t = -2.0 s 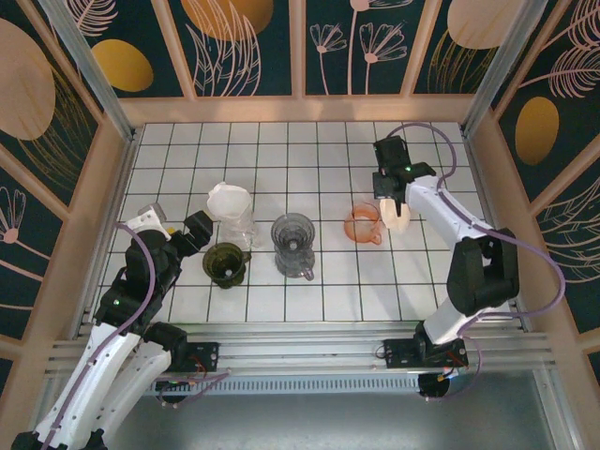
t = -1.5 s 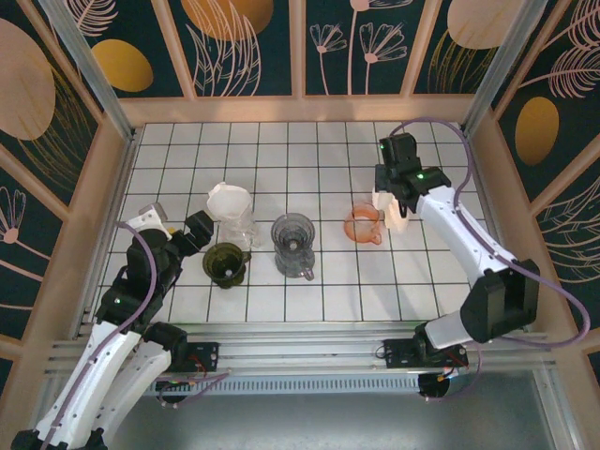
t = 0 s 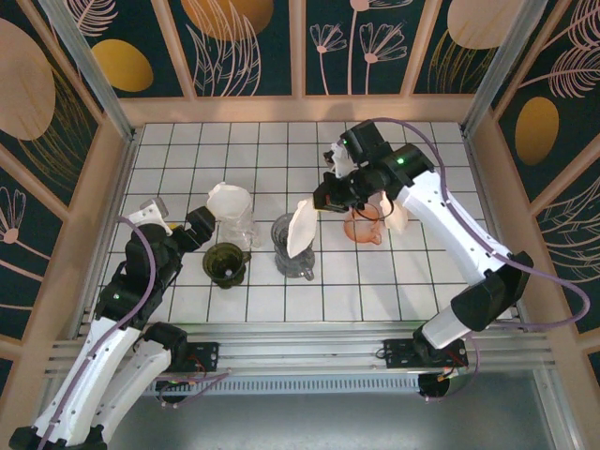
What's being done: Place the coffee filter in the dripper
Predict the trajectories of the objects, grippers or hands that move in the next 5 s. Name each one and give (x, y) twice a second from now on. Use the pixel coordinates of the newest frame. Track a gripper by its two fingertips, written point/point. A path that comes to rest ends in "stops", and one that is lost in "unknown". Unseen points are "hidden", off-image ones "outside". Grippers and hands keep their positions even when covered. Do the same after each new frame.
robot's left gripper: (176, 224)/(205, 209) (180, 222)/(208, 209) (207, 219)/(233, 212) (233, 215)/(257, 215) (246, 223)/(272, 225) (247, 224)/(272, 224) (251, 230)/(275, 230) (251, 235)/(274, 234) stops
robot's right gripper: (314, 207)/(315, 207) (309, 215)/(310, 215) (308, 216)/(308, 216) (300, 213)/(314, 213) (299, 214)/(318, 213) (298, 223)/(317, 220) (300, 228)/(320, 225) (300, 229)/(319, 226) (300, 232)/(319, 229) (292, 223)/(312, 219) (293, 232)/(314, 227)

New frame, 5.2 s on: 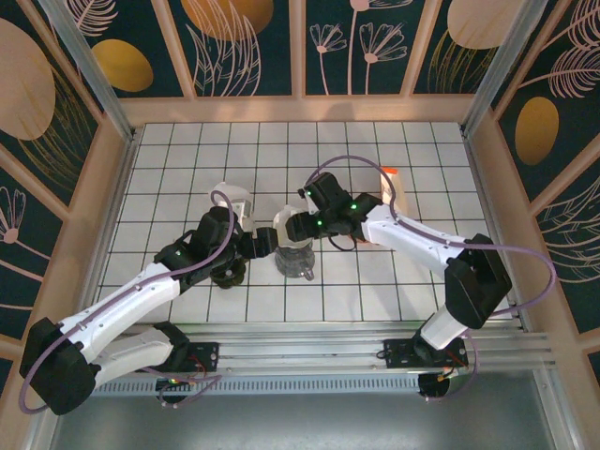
robot's right gripper: (292, 231)/(313, 226) (300, 212)/(319, 208) (304, 217)/(324, 213) (312, 219)/(326, 217) (298, 218)/(319, 213) (293, 228)/(315, 223) (292, 235)/(313, 229) (291, 238)/(312, 232) (290, 237)/(312, 230) (289, 230)/(311, 223) (291, 213)/(314, 206)

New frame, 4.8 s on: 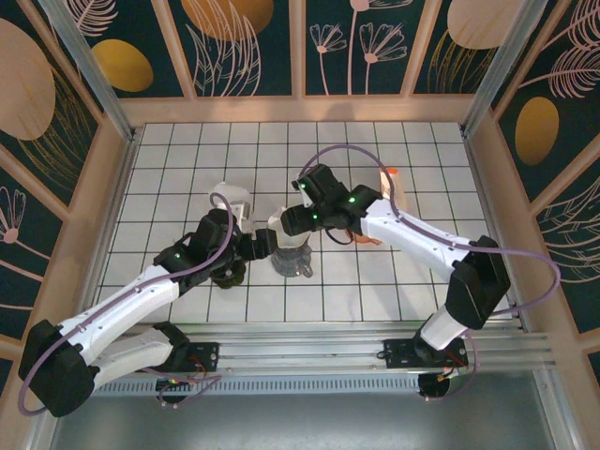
robot's left gripper: (249, 236)/(274, 236) (249, 236)/(274, 236) (249, 236)/(274, 236) (249, 236)/(274, 236) (247, 234)/(276, 233) (237, 223)/(267, 221) (197, 214)/(231, 205) (197, 218)/(231, 209) stops
robot's right gripper: (288, 223)/(311, 216) (298, 213)/(321, 207) (299, 216)/(322, 211) (304, 213)/(327, 209) (309, 207)/(333, 204) (321, 221)/(344, 219) (311, 281)/(329, 273) (302, 272)/(318, 263) (303, 268)/(314, 262) (305, 266)/(314, 261) (305, 261)/(314, 256)

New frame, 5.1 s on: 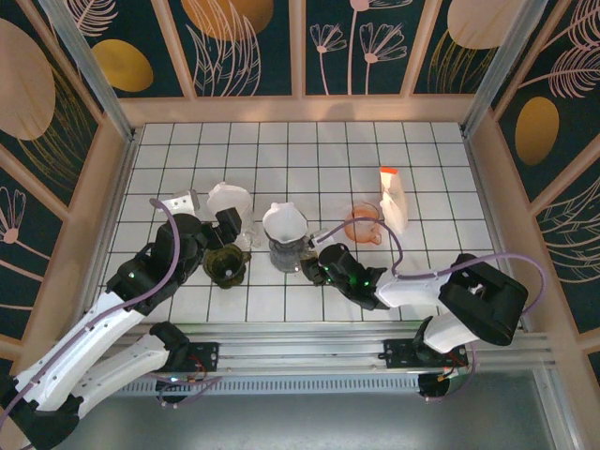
white paper coffee filter: (285, 222) (288, 207) (289, 192) (285, 181) stops
grey glass dripper with carafe: (287, 241) (290, 228) (293, 214) (288, 203) stops
robot's left gripper: (197, 219)/(231, 210) (197, 219)/(231, 210) (197, 220)/(232, 211) (198, 219)/(232, 210) (198, 219)/(233, 210) (200, 217)/(234, 209) (202, 214)/(237, 206) (203, 201)/(237, 192) (208, 187)/(241, 178) (211, 174)/(241, 164) (239, 144)/(262, 135)
robot's right gripper: (305, 259)/(314, 254) (309, 249)/(318, 246) (310, 231)/(319, 229) (304, 218)/(314, 215) (301, 217)/(314, 214) (304, 218)/(319, 214) (308, 222)/(326, 218) (311, 230)/(328, 226) (306, 199)/(324, 195) (305, 197)/(323, 193) (315, 196)/(332, 192)

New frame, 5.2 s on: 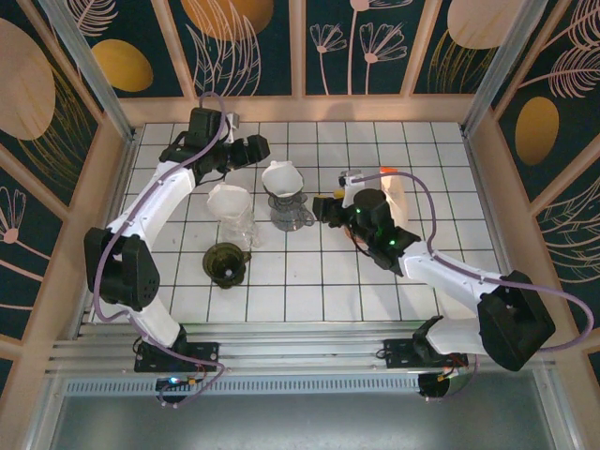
orange glass pitcher: (365, 221) (365, 221) (365, 221) (365, 221) (365, 221) (365, 221) (365, 221) (367, 220) (370, 219) (372, 217) (344, 241)
robot's left gripper: (243, 158)/(266, 149) (257, 171)/(279, 162) (265, 173)/(287, 165) (271, 176)/(293, 168) (275, 176)/(297, 168) (264, 165)/(290, 155) (227, 139)/(255, 127) (199, 182)/(227, 170) (201, 193)/(229, 181) stops
robot's right gripper: (317, 197)/(334, 193) (321, 196)/(339, 193) (322, 196)/(340, 193) (323, 195)/(341, 193) (323, 196)/(341, 193) (324, 194)/(343, 191) (342, 218)/(361, 217) (364, 232)/(383, 236) (368, 231)/(383, 235) (369, 234)/(374, 234) (333, 259)/(337, 258)

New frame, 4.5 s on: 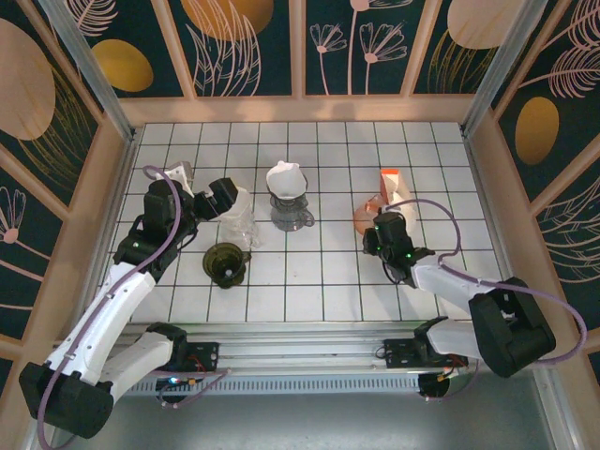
orange glass pitcher: (372, 217) (344, 241) (316, 264) (311, 271) hidden (312, 275) stops
dark green dripper: (226, 264) (226, 264) (226, 264) (226, 264) (226, 264) (226, 264) (226, 264) (218, 269) (214, 273) stops
robot's left gripper: (202, 195)/(230, 183) (202, 196)/(230, 184) (202, 198)/(230, 186) (202, 199)/(230, 187) (191, 192)/(220, 180) (181, 193)/(212, 182) (178, 194)/(209, 184) stops
robot's right gripper: (369, 234)/(374, 234) (332, 260)/(336, 258) (321, 283)/(324, 281) (321, 294)/(335, 286) (275, 282)/(291, 268) (240, 264)/(254, 250) (230, 263)/(245, 249) (224, 272)/(237, 258) (228, 273)/(241, 258) (236, 279)/(248, 262) (232, 277)/(240, 262)

